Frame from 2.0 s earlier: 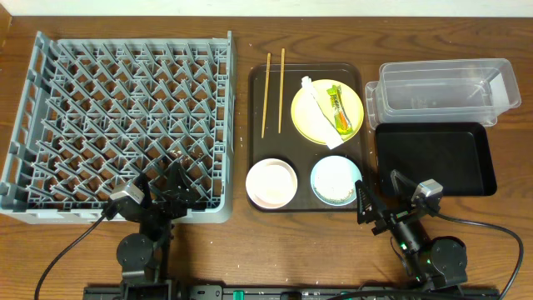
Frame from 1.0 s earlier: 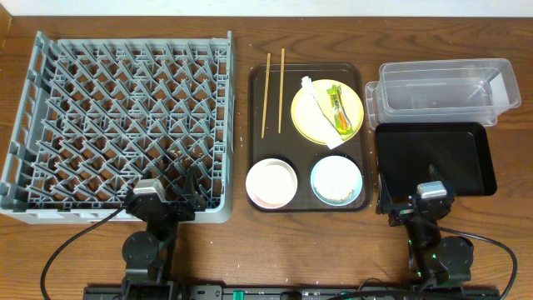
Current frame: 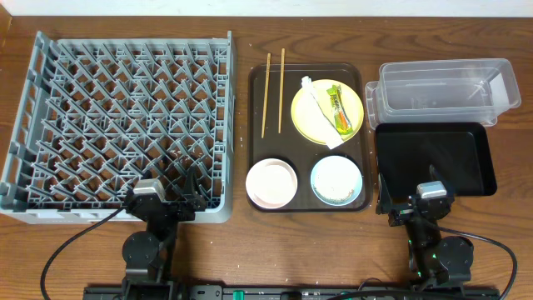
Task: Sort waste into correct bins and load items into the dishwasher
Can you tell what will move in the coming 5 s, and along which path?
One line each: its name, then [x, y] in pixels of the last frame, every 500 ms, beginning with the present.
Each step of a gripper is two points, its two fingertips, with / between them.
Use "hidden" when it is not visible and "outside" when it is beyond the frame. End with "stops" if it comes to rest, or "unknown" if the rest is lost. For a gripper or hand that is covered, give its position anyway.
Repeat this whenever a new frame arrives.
white paper napkin: [321, 113] [321, 113] [321, 113] [321, 113] [321, 113] [321, 113] [321, 113] [321, 113] [321, 113] [321, 113] [346, 91]
robot's left gripper: [150, 173]/[191, 169] [150, 173]/[191, 169] [150, 173]/[191, 169] [150, 173]/[191, 169] [150, 173]/[191, 169] [150, 172]/[191, 169] [161, 163]/[202, 168] [147, 141]/[193, 140] [169, 135]/[211, 132] [176, 146]/[216, 142] [176, 146]/[216, 142]
robot's right gripper: [382, 174]/[428, 167] [382, 174]/[428, 167] [382, 174]/[428, 167] [382, 174]/[428, 167] [382, 174]/[428, 167] [382, 174]/[429, 167] [370, 179]/[412, 168] [371, 148]/[413, 143] [323, 122]/[357, 118] [311, 122]/[332, 118] [330, 111]/[330, 111]

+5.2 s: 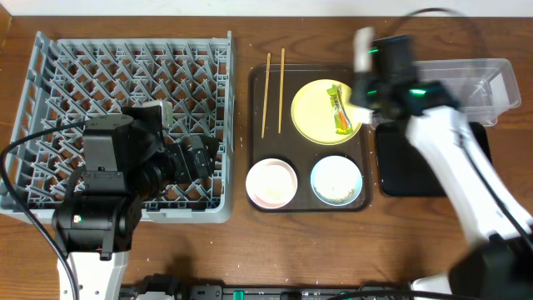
white paper napkin: [362, 77] [431, 91] [422, 103] hidden [422, 103] [422, 103] [422, 103] [422, 103] hidden hidden [422, 103]
green snack wrapper: [339, 109] [339, 109] [339, 109] [339, 109] [340, 110] [351, 111] [384, 114] [412, 117] hidden hidden [412, 117]
white cup: [272, 182] [272, 182] [272, 182] [272, 182] [272, 182] [272, 182] [272, 182] [272, 182] [276, 178] [283, 173] [284, 163]
robot's left gripper: [176, 146]/[216, 142] [176, 146]/[216, 142] [176, 146]/[216, 142] [176, 146]/[216, 142] [176, 146]/[216, 142] [176, 146]/[216, 142] [176, 146]/[216, 142] [176, 146]/[216, 142] [176, 146]/[216, 142] [157, 162]/[199, 151] [190, 137]/[227, 133]
robot's right gripper: [371, 88]/[371, 88] [429, 81]/[429, 81] [404, 59]/[416, 73] [312, 102]/[342, 99] [334, 111]/[342, 110] [363, 89]/[363, 89] [422, 76]/[439, 100] [387, 80]/[414, 93] [293, 161]/[314, 153] [288, 176]/[288, 176] [312, 131]/[312, 131]

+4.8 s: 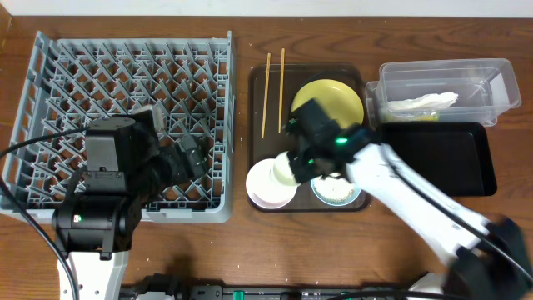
white cup: [286, 169] [281, 155] [266, 148] [265, 144] [265, 143] [216, 142] [112, 160] hidden hidden hidden hidden
robot's left gripper: [165, 155]/[206, 145] [226, 131]/[249, 135] [259, 144]/[266, 159] [262, 146]/[267, 159] [262, 139]/[268, 153] [218, 141]/[241, 140] [92, 192]/[117, 166] [84, 196]/[104, 166] [100, 190]/[120, 161] [164, 154]/[198, 145] [164, 161]/[203, 156]
robot's right gripper: [300, 165]/[300, 165] [305, 117]/[305, 117] [272, 131]/[272, 131] [270, 129]/[270, 129] [270, 129]/[270, 129] [299, 114]/[311, 104] [315, 133]/[337, 129] [307, 139]/[332, 132] [308, 141]/[333, 135] [307, 172]/[328, 169] [312, 179]/[314, 179]

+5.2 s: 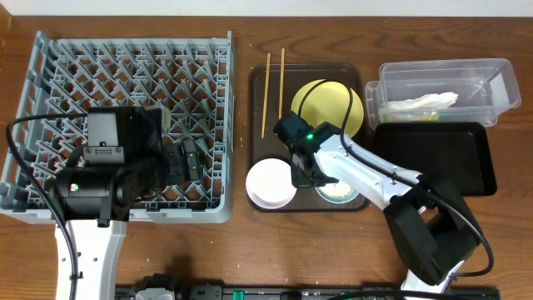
light blue bowl: [336, 178] [365, 152] [392, 142] [407, 141] [419, 140] [421, 144] [417, 150] [416, 147] [391, 155] [359, 168] [337, 181]
leftover rice: [336, 181] [366, 155] [396, 148] [412, 157] [423, 167] [427, 172] stops
robot's left gripper: [164, 161]/[203, 156] [164, 161]/[203, 156] [164, 160]/[203, 155] [164, 160]/[203, 155] [164, 160]/[203, 155] [163, 160]/[203, 155] [163, 160]/[203, 155] [163, 161]/[203, 156] [163, 160]/[203, 155] [169, 153]/[207, 150] [180, 137]/[220, 139]
robot's right gripper: [314, 178]/[314, 178] [337, 143]/[337, 143] [383, 133]/[383, 133] [415, 133]/[415, 133] [424, 130]/[424, 130] [422, 132]/[422, 132] [418, 139]/[418, 139] [417, 139]/[417, 139] [411, 141]/[411, 141] [329, 180]/[329, 180] [311, 191]/[332, 185]

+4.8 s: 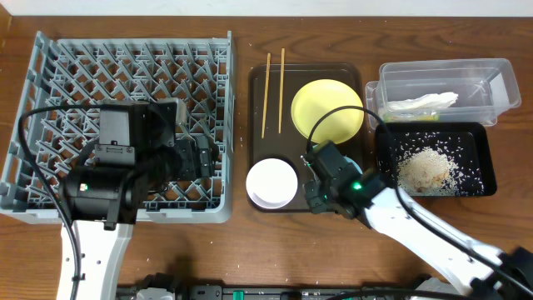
wooden chopstick: [281, 91] [281, 91] [281, 91] [281, 91] [280, 90] [271, 85] [250, 85] [217, 113] [221, 140] stops
robot's left gripper: [179, 150]/[217, 149] [213, 112]/[252, 118] [258, 91]/[283, 97] [270, 91]/[288, 95] [276, 101]/[283, 102] [282, 105]/[283, 106] [243, 100]/[245, 100] [213, 123]/[216, 123] [214, 102]/[236, 103] [255, 90]/[271, 95] [263, 98]/[274, 101]
robot's right gripper: [317, 189]/[317, 189] [324, 151]/[350, 150] [353, 148]/[381, 154] stops

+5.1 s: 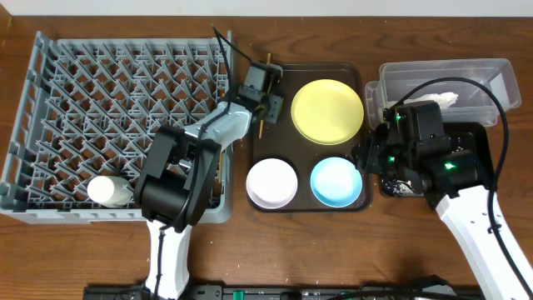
wooden chopstick: [265, 96] [265, 102] [244, 114] [218, 127] [215, 137] stops
robot's left gripper: [263, 98]/[273, 101] [269, 102]/[271, 103] [234, 113]/[237, 113] [215, 127]/[217, 127] [205, 128]/[223, 129] [162, 145]/[207, 147] [154, 149]/[201, 151] [146, 154]/[199, 156] [154, 152]/[206, 154] [197, 140]/[243, 144] [286, 141]/[315, 153]
robot's right gripper: [354, 150]/[378, 156] [354, 149]/[378, 155] [354, 150]/[378, 155] [355, 149]/[381, 154] [354, 148]/[383, 154] [349, 146]/[389, 154] [349, 146]/[389, 154] [349, 146]/[389, 154] [349, 146]/[389, 154] [375, 136]/[415, 151] [421, 149]/[458, 175]

